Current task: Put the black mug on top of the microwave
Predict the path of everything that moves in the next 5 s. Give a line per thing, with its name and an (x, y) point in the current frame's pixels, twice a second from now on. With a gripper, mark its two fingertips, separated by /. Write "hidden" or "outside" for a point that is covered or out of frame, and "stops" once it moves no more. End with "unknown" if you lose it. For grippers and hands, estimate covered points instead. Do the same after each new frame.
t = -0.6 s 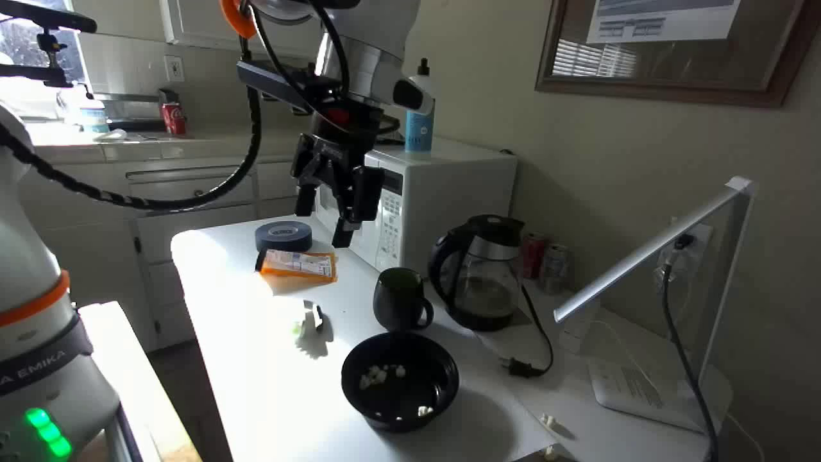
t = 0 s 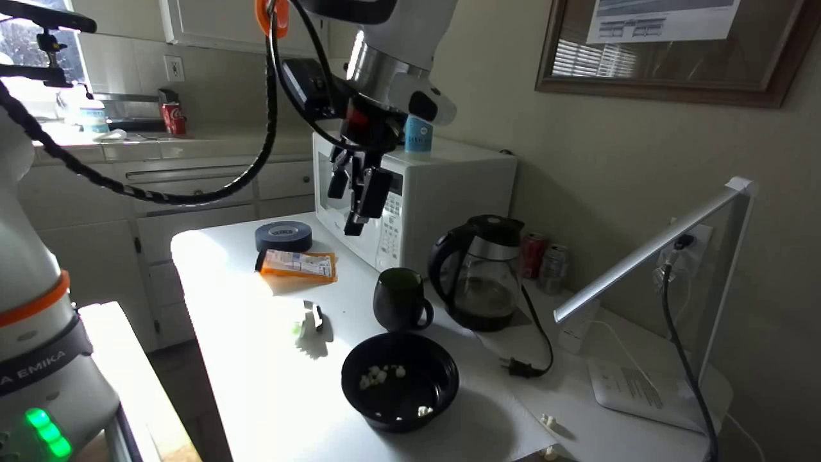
black mug: (402, 300) (402, 300) (402, 300) (402, 300) (402, 300) (402, 300) (402, 300) (396, 299) (388, 298) (378, 273) (368, 232)
gripper: (352, 234)/(335, 200) (406, 281)/(405, 241) (422, 318)/(427, 278) (408, 302)/(430, 277) (406, 310)/(438, 299) (417, 308)/(448, 296) (405, 315)/(432, 303) (409, 311)/(424, 303) (412, 309)/(418, 305) (397, 285)/(403, 281) (385, 214)/(391, 212)

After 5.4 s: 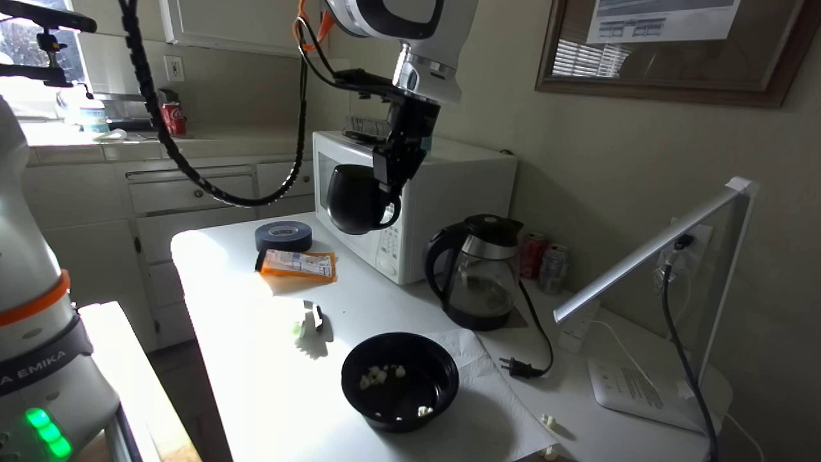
black mug: (359, 199) (354, 180) (342, 119) (338, 83) (351, 90) (366, 99) (373, 106) (375, 112) (377, 117) (380, 119) (384, 121)
gripper: (385, 204)/(391, 202) (381, 189)/(387, 187) (358, 99)/(363, 98) (359, 79)/(364, 79) (364, 87)/(371, 87) (384, 94)/(392, 94) (383, 107)/(390, 107) (385, 116)/(391, 116) (391, 114)/(397, 114) (398, 119)/(404, 118) (394, 101)/(413, 100)

